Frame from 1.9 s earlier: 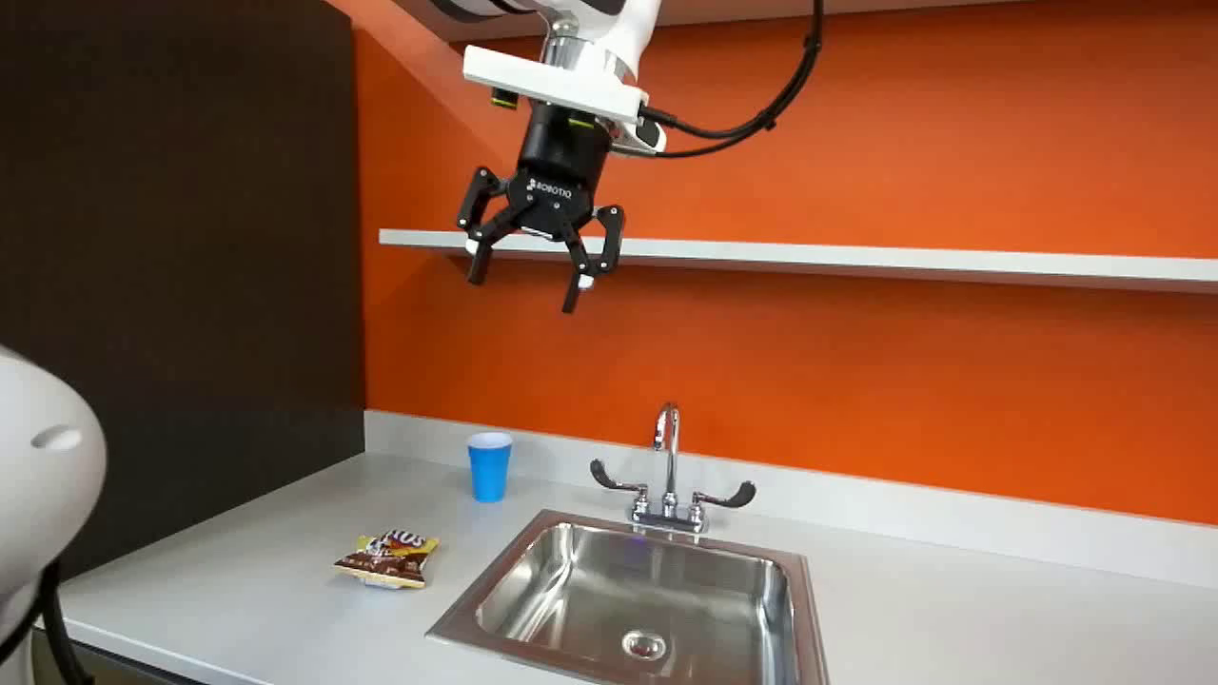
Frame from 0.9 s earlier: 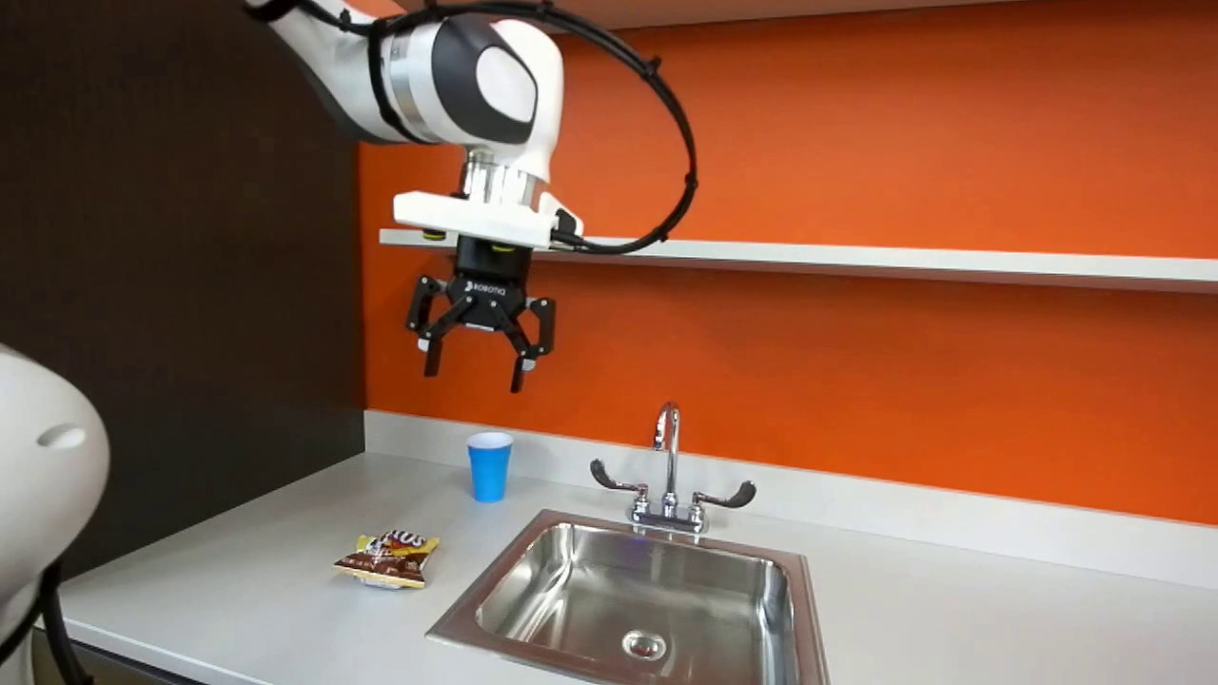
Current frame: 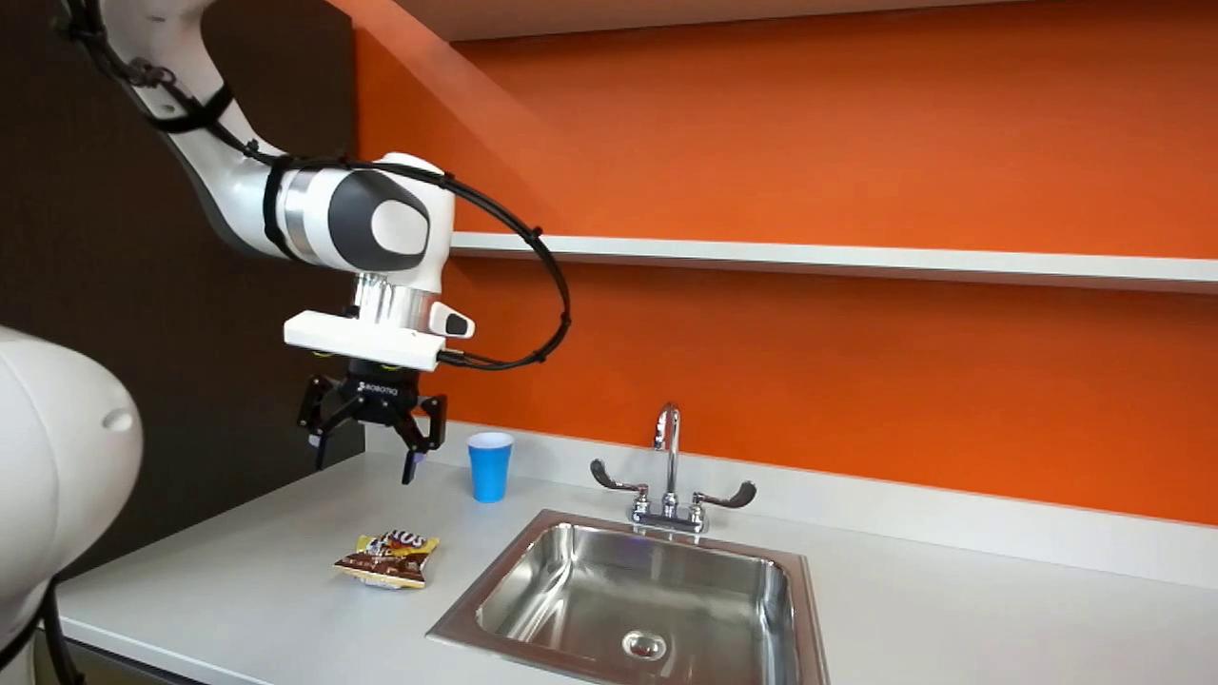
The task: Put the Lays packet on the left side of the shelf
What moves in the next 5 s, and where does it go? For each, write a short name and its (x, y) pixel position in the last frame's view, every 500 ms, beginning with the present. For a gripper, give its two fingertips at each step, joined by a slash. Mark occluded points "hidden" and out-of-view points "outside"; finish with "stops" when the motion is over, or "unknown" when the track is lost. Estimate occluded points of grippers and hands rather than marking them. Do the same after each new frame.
gripper: (408, 480)/(328, 469) (402, 507)/(325, 501) (401, 522)/(327, 518) (403, 528)/(334, 525) (409, 535)/(343, 530) (422, 538)/(358, 533) (418, 547)/(355, 542) (413, 548)/(350, 543) (403, 555)/(354, 551) (380, 562)/(369, 561) (377, 561)/(376, 561)

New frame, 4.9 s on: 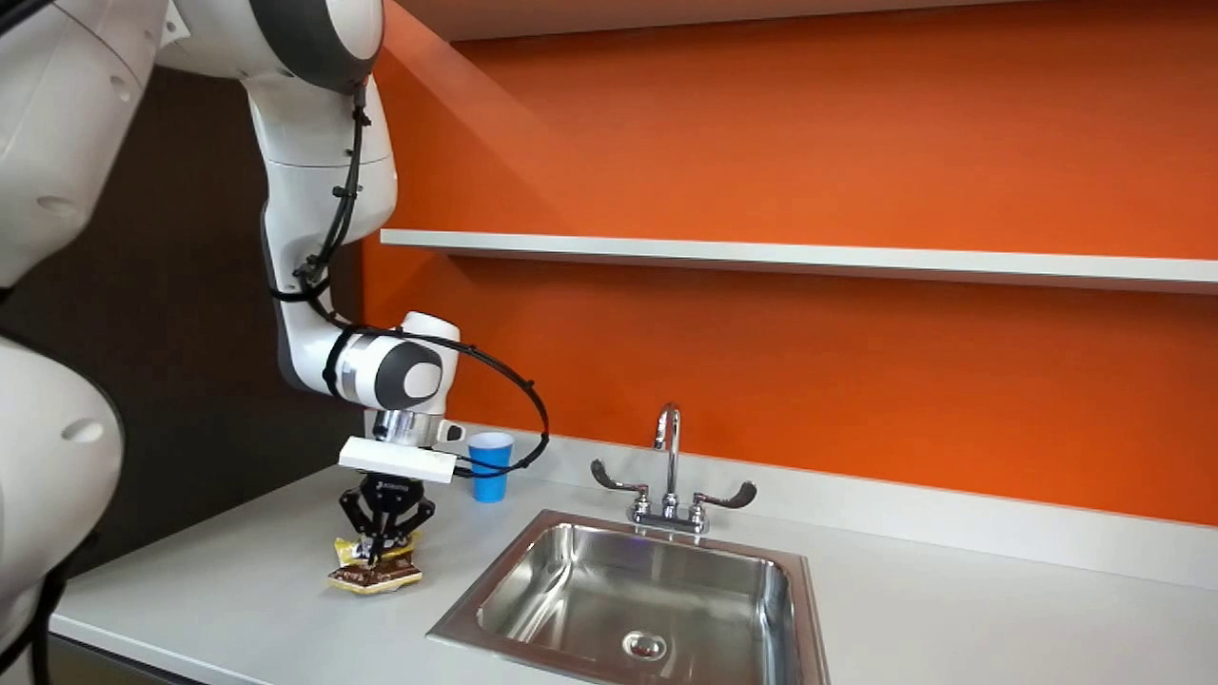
brown and yellow chip packet: (375, 563) (389, 525) (403, 488) (401, 401) (388, 275) (401, 204) (430, 176) (464, 179) (489, 189) (505, 200) (516, 213)
gripper: (376, 562)/(376, 561) (391, 541)/(391, 541) (407, 493)/(407, 493) (404, 405)/(403, 405) (387, 265)/(387, 265) (396, 189)/(395, 189) (430, 174)/(429, 174) (466, 175)/(465, 175) (491, 190)/(490, 190) (507, 200)/(507, 200) (514, 209)/(513, 208)

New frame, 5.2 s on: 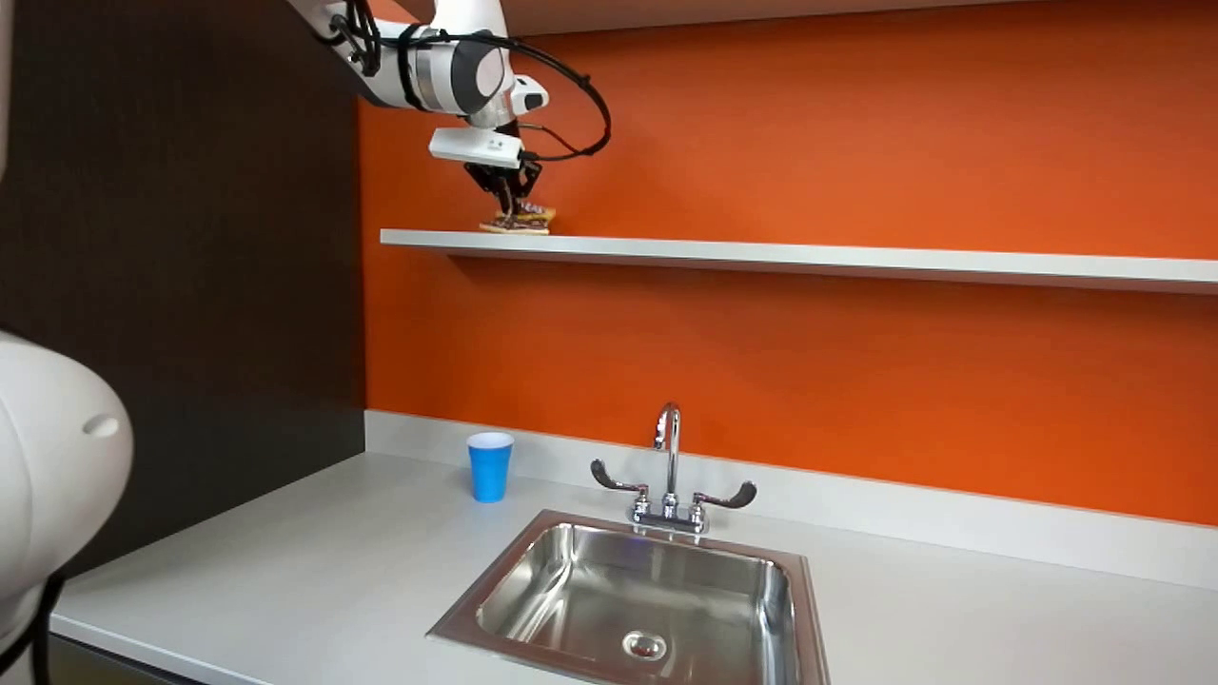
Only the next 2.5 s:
gripper: (520, 211)/(509, 210) (532, 202)/(495, 199) (527, 174)/(479, 171) (503, 138)/(447, 137) (497, 180)/(433, 177) (486, 269)/(413, 259)

